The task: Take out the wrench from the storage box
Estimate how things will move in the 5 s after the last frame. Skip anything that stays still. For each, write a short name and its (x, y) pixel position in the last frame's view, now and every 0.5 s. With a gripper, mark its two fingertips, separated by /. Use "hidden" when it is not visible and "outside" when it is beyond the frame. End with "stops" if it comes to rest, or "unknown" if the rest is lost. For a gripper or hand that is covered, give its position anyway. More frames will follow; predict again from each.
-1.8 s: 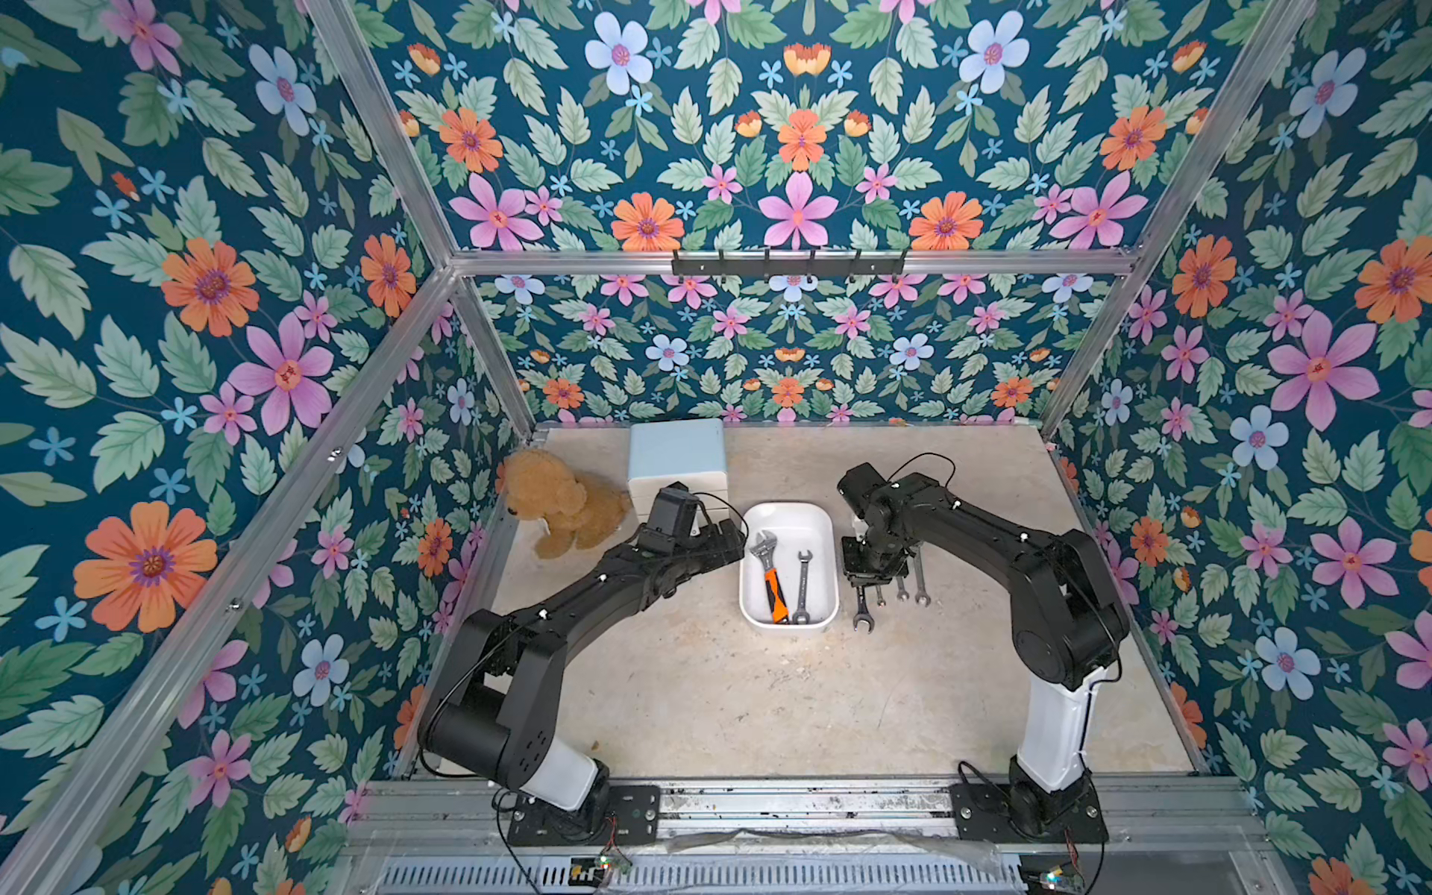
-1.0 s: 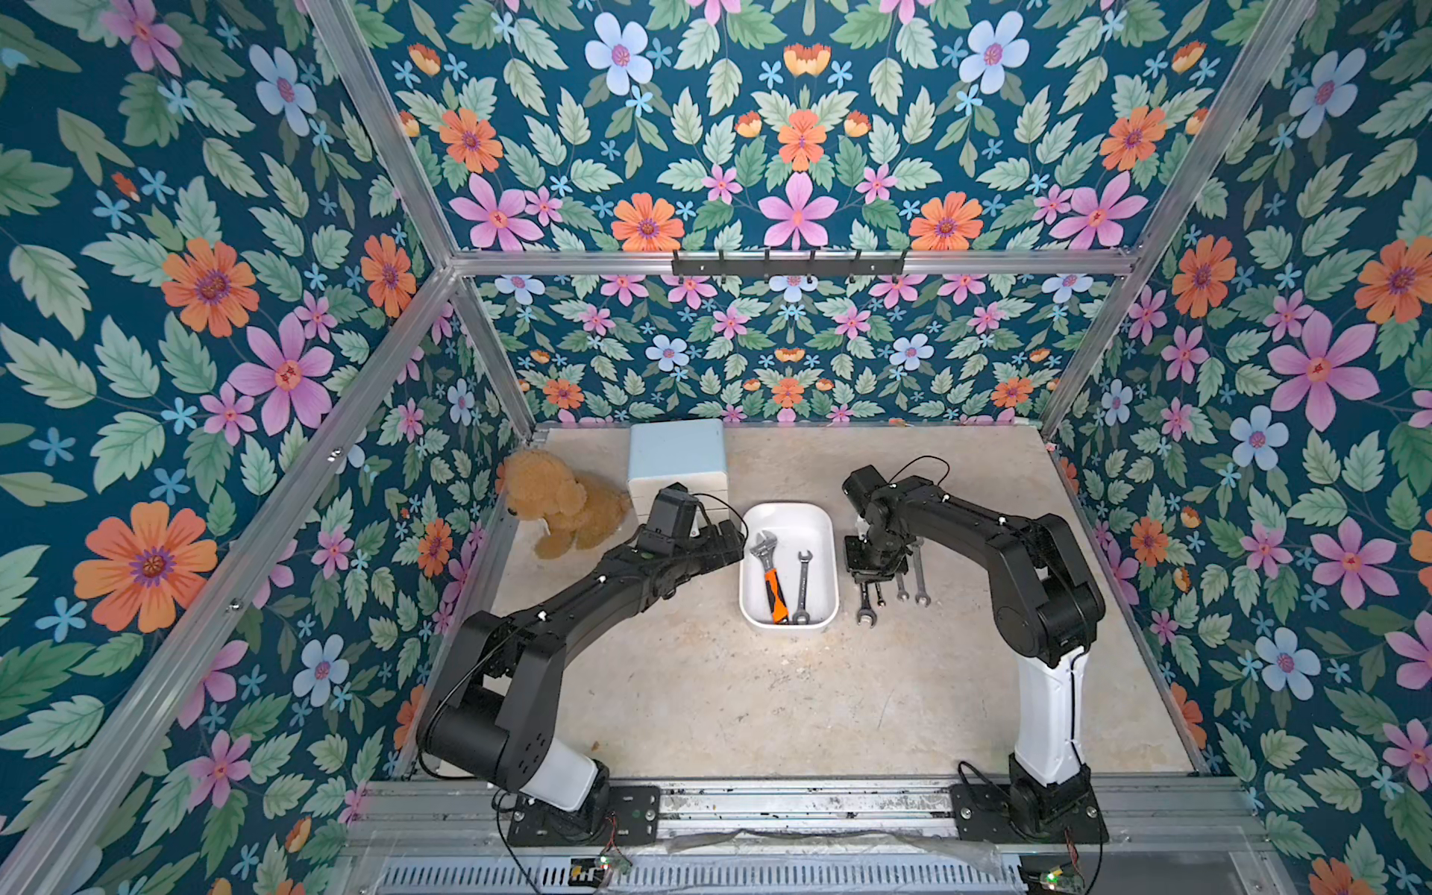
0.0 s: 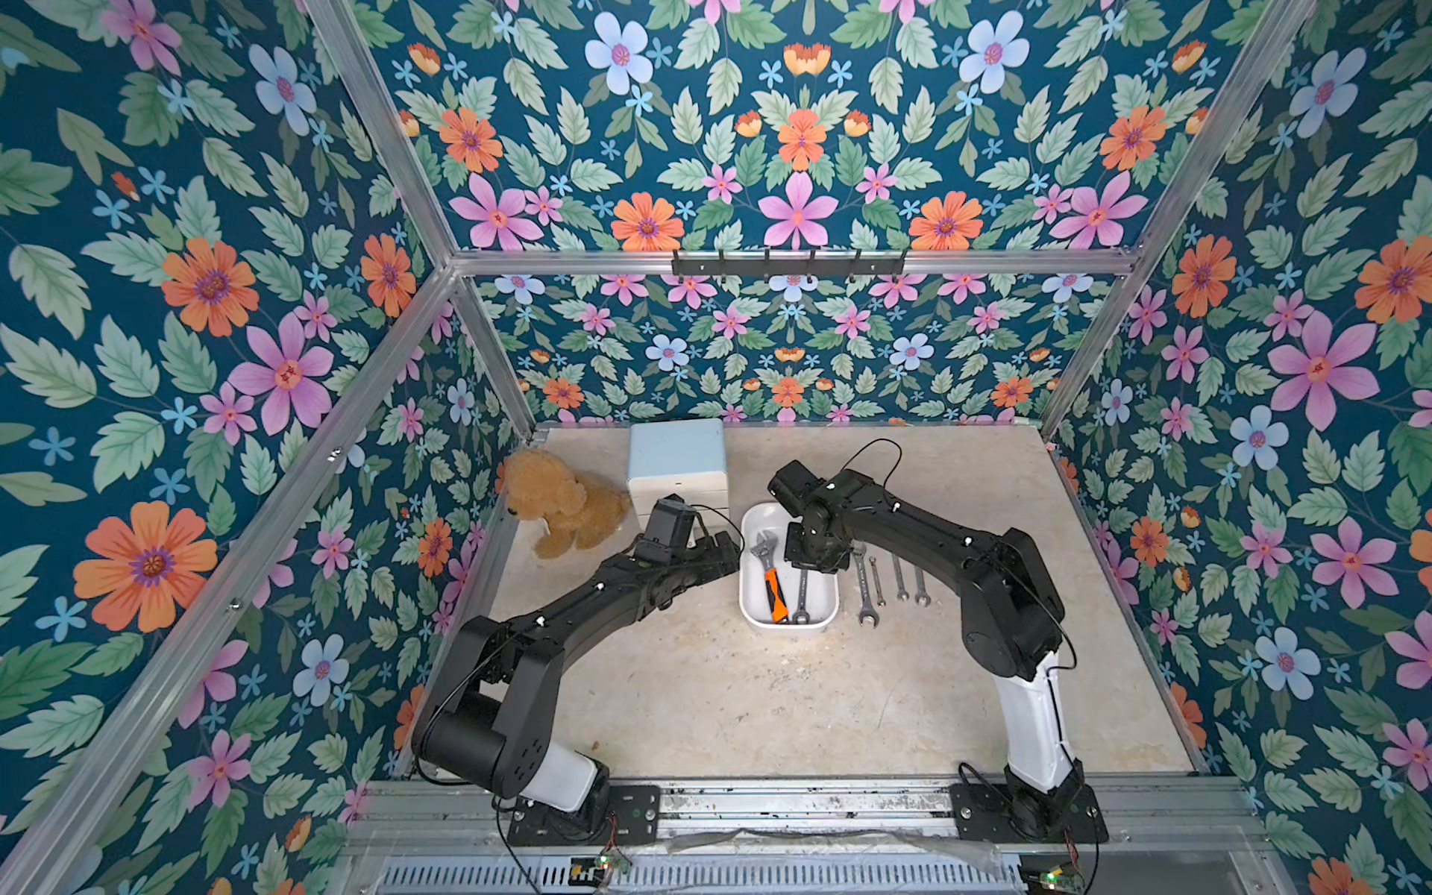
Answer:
silver open-end wrench: (803, 586) (803, 586) (804, 581) (807, 577) (806, 573) (801, 561) (810, 546) (854, 542) (926, 567) (958, 578) (958, 580)
robot's right gripper: (802, 564)/(818, 566) (798, 584)/(812, 585) (802, 575)/(809, 575) (803, 577)/(815, 577) (805, 576)/(811, 576) (799, 558)/(805, 558) (801, 539)/(807, 539) (854, 538)/(861, 538) (950, 583)/(957, 584) (954, 580)/(961, 580) (947, 562)/(962, 562)

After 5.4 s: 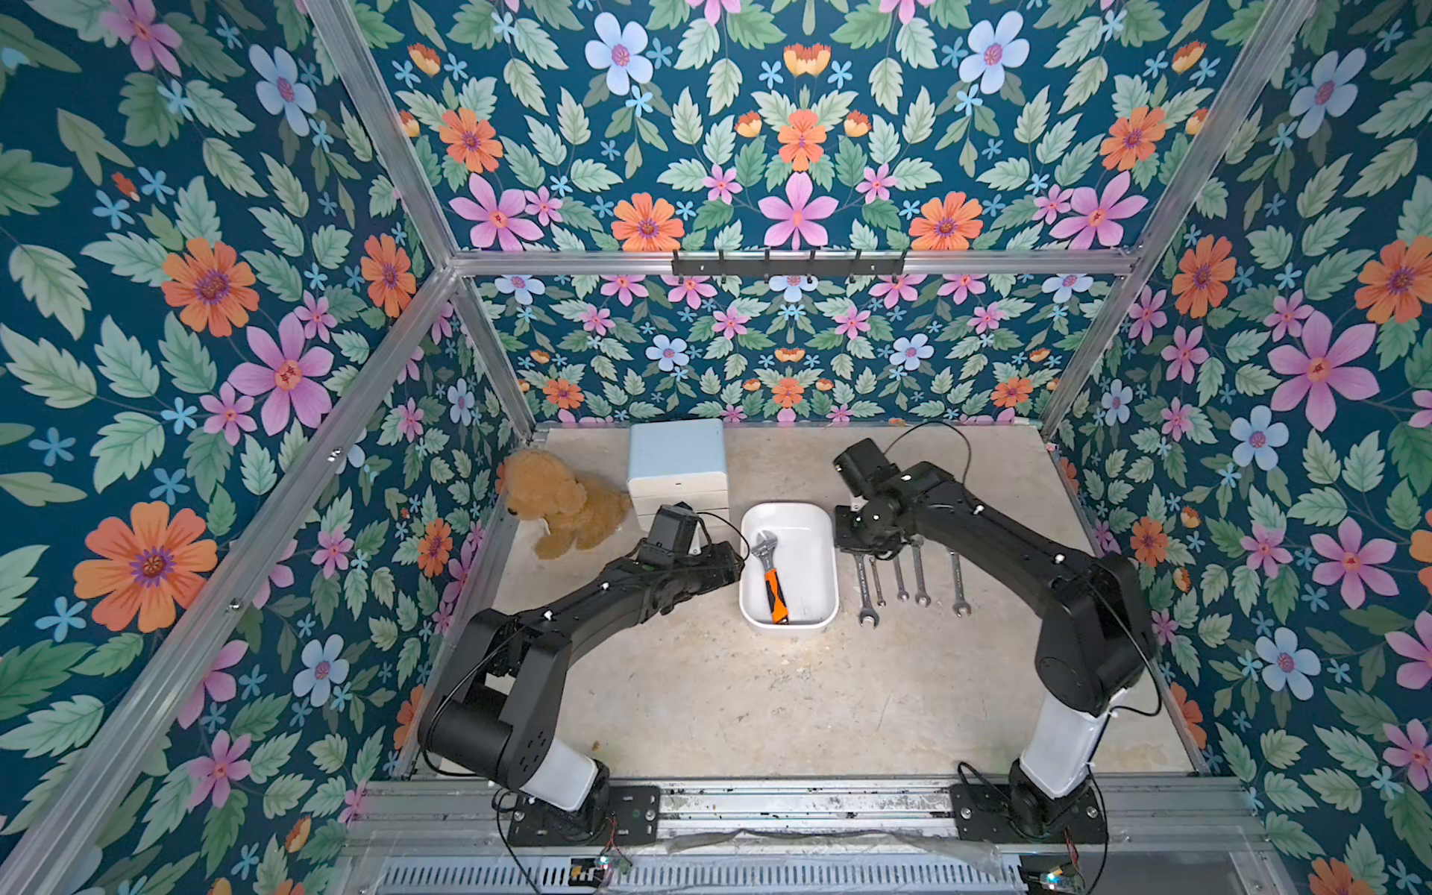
white storage box: (788, 564) (788, 564) (788, 564) (788, 564) (788, 564) (788, 564) (784, 564) (767, 573) (756, 578) stops
orange-handled adjustable wrench: (770, 577) (770, 577) (770, 577) (773, 577) (784, 570) (832, 544) (850, 564) (847, 578) (838, 585) stops
robot's left gripper: (708, 578)/(743, 564) (722, 579)/(751, 567) (721, 580)/(750, 568) (717, 582)/(747, 570) (717, 577)/(748, 565) (723, 565)/(753, 554) (735, 567)/(745, 564) (721, 578)/(727, 577) (706, 589)/(715, 587) stops
robot's right gripper: (843, 543)/(858, 544) (765, 557)/(780, 557) (761, 574)/(779, 574) (768, 579)/(779, 578) (768, 556)/(780, 556) (812, 519)/(825, 519) (850, 554)/(863, 554) (841, 565)/(853, 565) (828, 575)/(840, 576) stops

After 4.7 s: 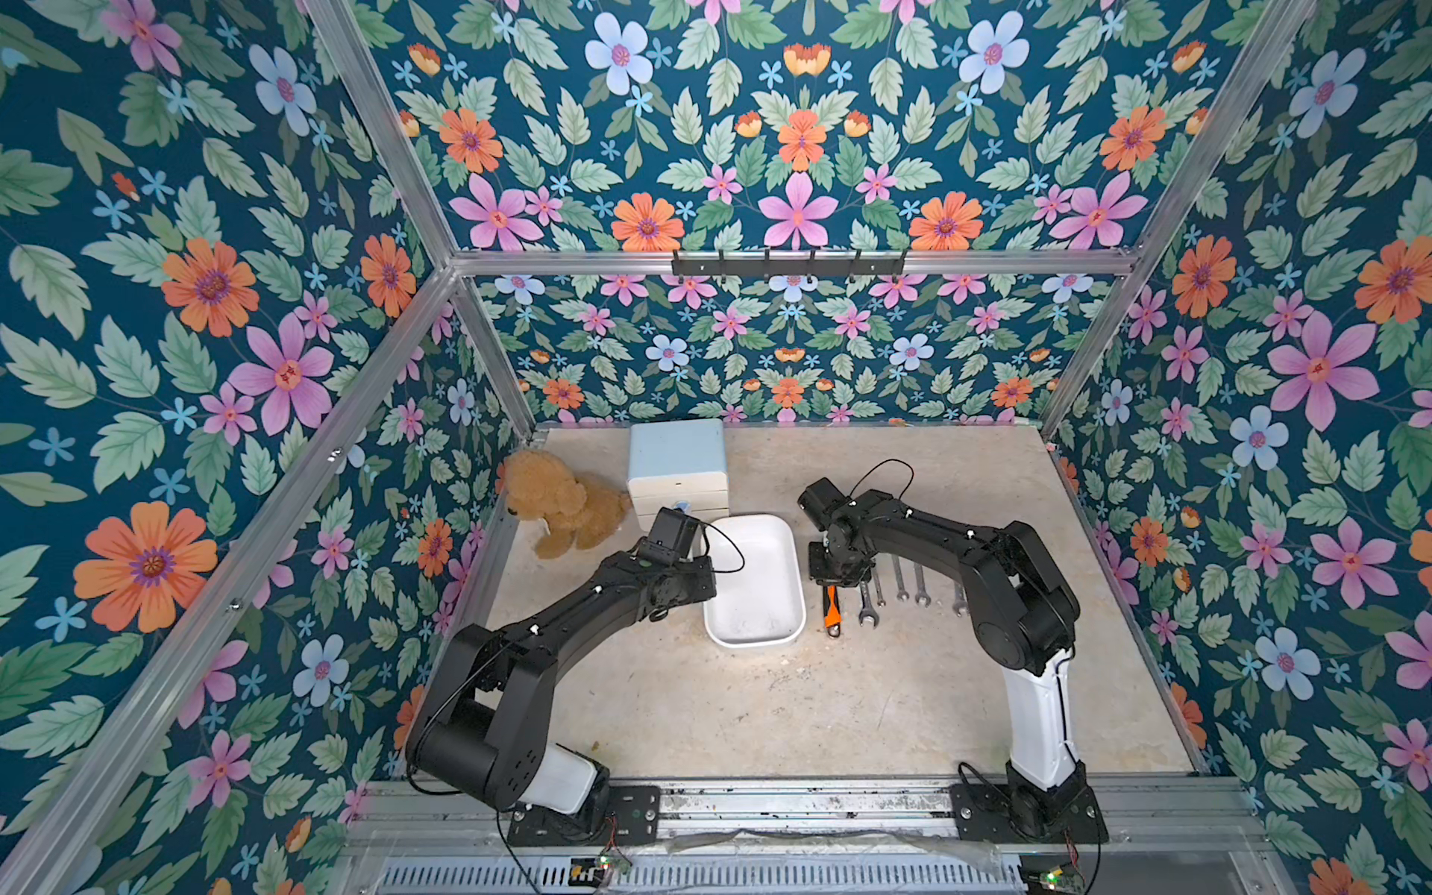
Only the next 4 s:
robot's left gripper: (697, 586)/(709, 583) (696, 588)/(708, 586) (696, 588)/(708, 585) (691, 576)/(711, 571) (625, 531)/(678, 510) (563, 562)/(621, 550) (569, 554)/(622, 547) stops
robot's right gripper: (823, 582)/(835, 582) (819, 581)/(831, 582) (816, 581)/(827, 581) (814, 571)/(831, 571) (890, 531)/(942, 536) (974, 569)/(1035, 579) (986, 541)/(1041, 557) (979, 542)/(1032, 558) (968, 542)/(1021, 553)

